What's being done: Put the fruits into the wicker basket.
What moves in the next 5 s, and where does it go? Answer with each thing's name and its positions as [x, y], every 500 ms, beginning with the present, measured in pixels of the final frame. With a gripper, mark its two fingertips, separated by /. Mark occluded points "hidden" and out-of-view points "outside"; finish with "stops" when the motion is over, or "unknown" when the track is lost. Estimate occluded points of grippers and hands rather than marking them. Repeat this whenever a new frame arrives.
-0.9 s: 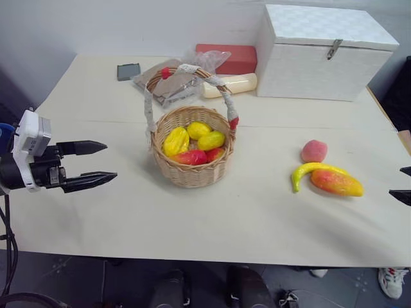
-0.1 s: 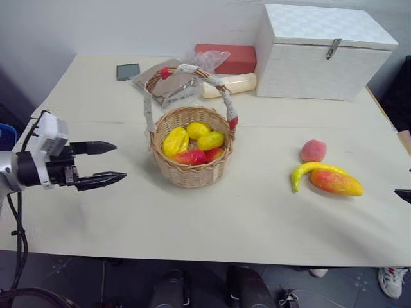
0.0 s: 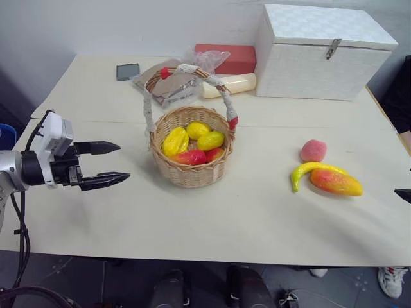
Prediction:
red-orange mango: [336, 183] [336, 183] [336, 183] [334, 182] [281, 140] [185, 137] [186, 157] [181, 157] stops
yellow banana: [317, 171] [317, 171] [317, 171] [317, 169] [309, 167] [309, 167] [317, 171] [311, 168] [308, 167] [286, 159] [189, 126]
pink peach: [313, 151] [313, 151] [313, 151] [313, 151] [306, 148] [306, 148] [313, 151] [308, 149] [306, 148] [306, 148] hidden
left gripper: [121, 148]/[130, 175] [157, 148]/[156, 187] [187, 158]/[183, 201] [191, 153]/[188, 194] [153, 138]/[157, 173] [146, 138]/[152, 175] [173, 135]/[177, 174] [190, 140]/[190, 181] [196, 141]/[194, 183] [185, 139]/[185, 179] [139, 126]/[146, 161]
right gripper: [409, 169]/[394, 191] [368, 166]/[349, 193] [338, 169]/[322, 195] [336, 173]/[325, 188] [286, 130]/[272, 153] [192, 128]/[179, 150] [272, 131]/[258, 159] [301, 151]/[291, 166] [312, 159]/[304, 167] [290, 153]/[283, 160] [195, 117]/[188, 128]

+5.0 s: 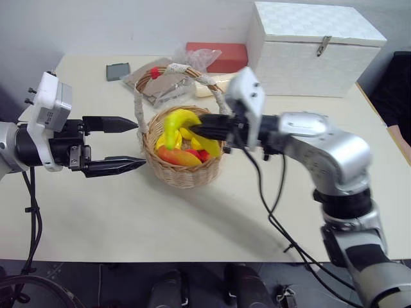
red-orange mango: [179, 157] [179, 157] [179, 157] [179, 157] [179, 157] [179, 157] [179, 157] [176, 151] [174, 145] [184, 137] [272, 140]
yellow banana: [189, 126] [183, 138] [182, 140] [182, 140] [182, 140] [182, 140] [182, 137] [184, 136] [186, 135] [198, 130] [292, 141]
pink peach: hidden hidden [302, 146] [304, 145] [297, 140] [207, 129] [200, 144] [200, 140] [199, 137] [211, 128] [308, 136]
wicker basket: [185, 144] [185, 144] [185, 144] [185, 144] [185, 144] [185, 144] [185, 144] [187, 142] [188, 140] [202, 133] [291, 144]
left gripper: [139, 126]/[146, 161] [151, 129]/[158, 166] [181, 126]/[184, 164] [193, 127]/[195, 166] [187, 123]/[192, 163] [151, 119]/[159, 155] [158, 126]/[166, 164] [165, 123]/[172, 161] [171, 119]/[179, 157] [184, 117]/[191, 157] [202, 114]/[205, 152]
right gripper: [195, 117]/[188, 128] [190, 110]/[179, 128] [288, 140]/[265, 155] [310, 136]/[289, 143] [302, 132]/[284, 136] [209, 117]/[189, 133] [202, 128]/[186, 144] [209, 122]/[197, 134] [217, 116]/[209, 124] [236, 107]/[232, 112] [334, 127]/[322, 130]

